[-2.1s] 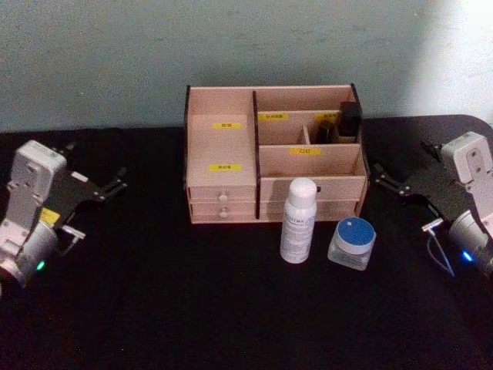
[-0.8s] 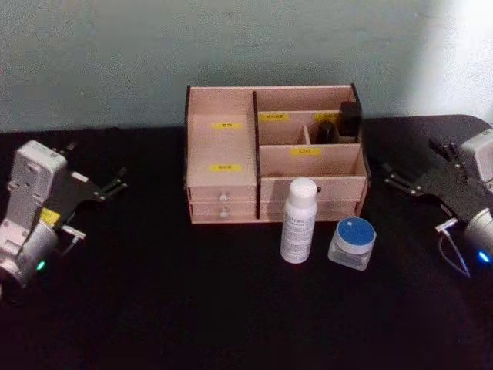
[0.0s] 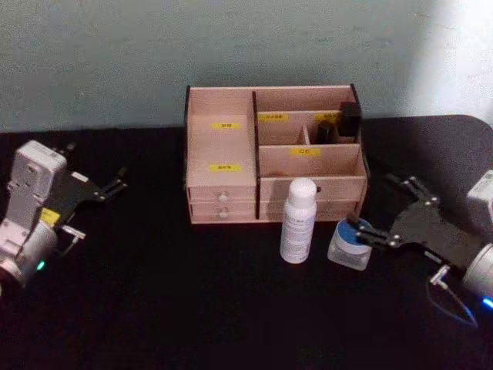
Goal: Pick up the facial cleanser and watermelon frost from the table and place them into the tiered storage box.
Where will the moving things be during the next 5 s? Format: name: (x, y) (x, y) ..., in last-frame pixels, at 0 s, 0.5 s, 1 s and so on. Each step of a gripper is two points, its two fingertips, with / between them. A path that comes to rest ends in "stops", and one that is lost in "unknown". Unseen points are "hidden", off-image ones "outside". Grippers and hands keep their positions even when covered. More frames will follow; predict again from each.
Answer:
white cleanser bottle: (298, 220) (298, 220) (298, 220) (298, 220) (298, 220) (298, 220) (298, 220) (298, 220) (298, 202) (300, 142) (297, 100)
robot's right gripper: (352, 214)/(389, 177) (316, 241)/(345, 200) (300, 237)/(328, 200) (290, 230)/(318, 195) (284, 228)/(312, 195) (284, 228)/(312, 195) (287, 223)/(309, 197) (290, 220)/(306, 200) (289, 208)/(306, 188) (292, 135)/(311, 116) (287, 96)/(309, 79)

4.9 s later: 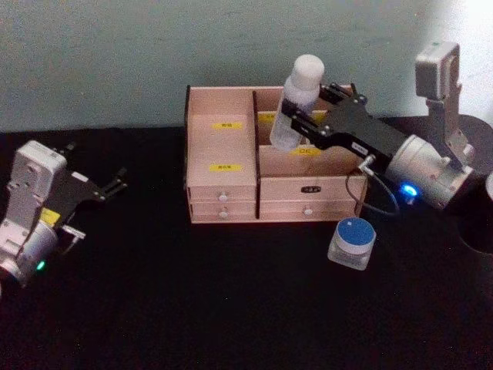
white cleanser bottle: (297, 103) (297, 92) (296, 94) (294, 104) (293, 113) (293, 118) (292, 120) (291, 122) stops
robot's right gripper: (288, 101)/(309, 83) (288, 88)/(311, 72) (286, 89)/(309, 75) (283, 100)/(305, 87) (283, 111)/(304, 98) (283, 115)/(304, 102) (280, 117)/(308, 99) (277, 119)/(312, 97) (295, 117)/(331, 91) (336, 171)/(369, 138) (351, 223)/(380, 192)

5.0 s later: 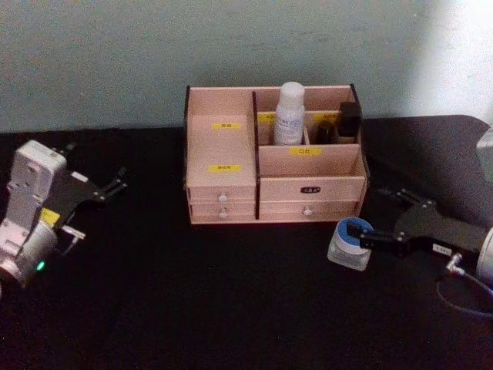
clear jar with blue lid: (352, 244) (352, 244) (352, 244) (352, 244) (352, 244) (352, 244) (352, 244) (352, 244) (352, 244) (343, 239) (327, 232)
robot's right gripper: (351, 223)/(380, 192) (352, 243)/(382, 212) (350, 247)/(379, 217) (346, 247)/(375, 217) (343, 247)/(372, 218) (341, 247)/(369, 219) (340, 248)/(369, 219) (341, 247)/(370, 219) (343, 244)/(366, 221) (344, 243)/(365, 222) (341, 244)/(360, 222)

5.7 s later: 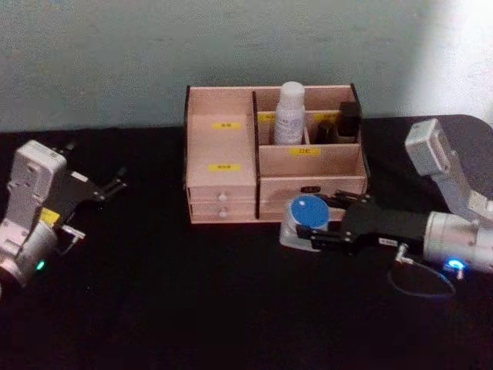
clear jar with blue lid: (305, 223) (274, 198) (249, 175) (228, 156) (223, 151) stops
robot's right gripper: (298, 225)/(314, 197) (267, 201)/(282, 173) (236, 176)/(252, 148) (220, 159)/(236, 133) (214, 153)/(231, 128) (212, 148)/(230, 125) (213, 149)/(230, 127) (214, 147)/(232, 126) (213, 150)/(233, 126) (211, 153)/(236, 124) (216, 133)/(243, 101)

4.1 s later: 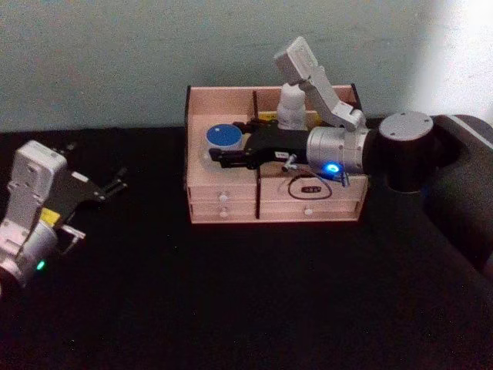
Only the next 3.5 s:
robot's right gripper: (213, 151)/(234, 126) (211, 152)/(236, 123) (220, 131)/(247, 99) (289, 169)/(312, 135) (397, 163)/(441, 135) (418, 175)/(467, 154) stops

